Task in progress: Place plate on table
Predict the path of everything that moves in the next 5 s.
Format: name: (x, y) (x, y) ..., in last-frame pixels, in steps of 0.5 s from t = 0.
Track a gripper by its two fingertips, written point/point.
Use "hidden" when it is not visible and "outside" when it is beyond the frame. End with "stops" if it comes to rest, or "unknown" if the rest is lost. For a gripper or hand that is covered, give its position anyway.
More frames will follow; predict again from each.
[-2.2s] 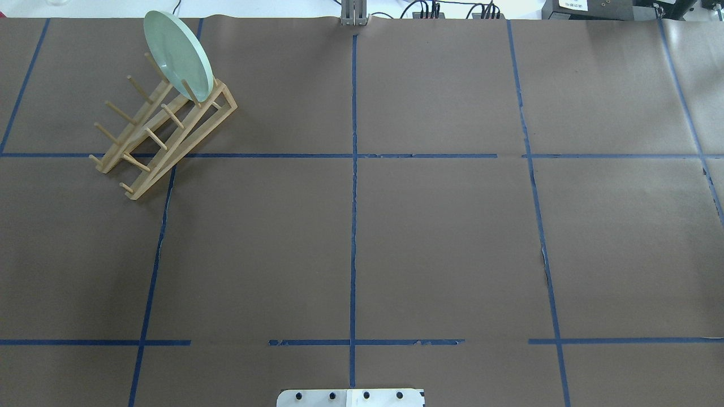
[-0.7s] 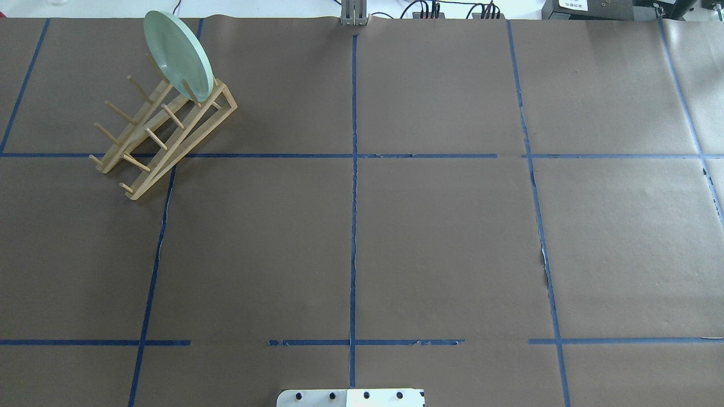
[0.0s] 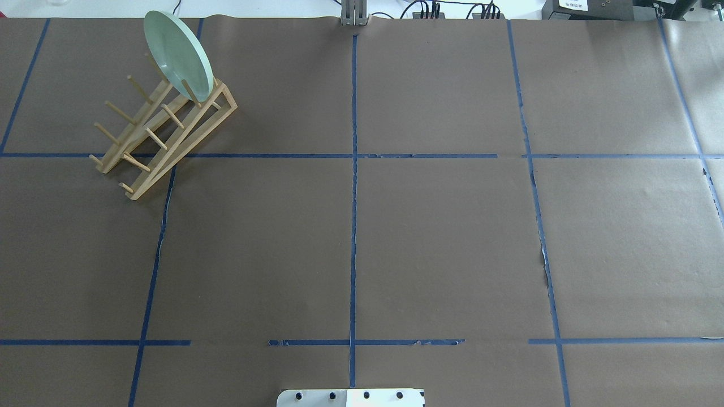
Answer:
pale green plate: (179, 57) (179, 57) (179, 57) (179, 57) (179, 57) (179, 57) (179, 57) (179, 57) (179, 57) (179, 55) (177, 41)
robot's left gripper: outside (54, 48)/(81, 23) (127, 70)/(139, 34) (152, 63)/(158, 34) (142, 41)/(144, 7) (151, 33)/outside (156, 29)/(157, 3) (160, 28)/(161, 5) (164, 26)/(166, 9) (167, 16)/(167, 15) outside

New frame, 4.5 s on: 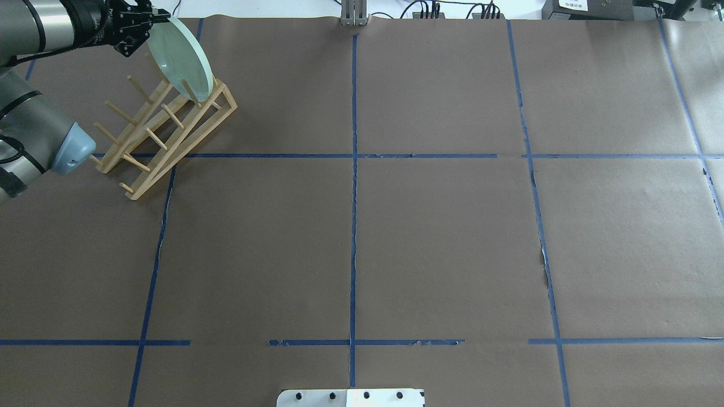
pale green plate: (179, 57) (177, 43) (177, 31) (201, 60) (240, 138) (232, 172) (235, 202) (243, 217) (251, 225) stops
robot's left gripper: (167, 17)/(167, 16) outside outside (200, 6)/(200, 5) (255, 98)/(256, 97) (260, 143)/(261, 142) (273, 186)/(274, 186) (279, 202)/(288, 199) (261, 190)/(301, 184) (146, 109)/(196, 118) outside

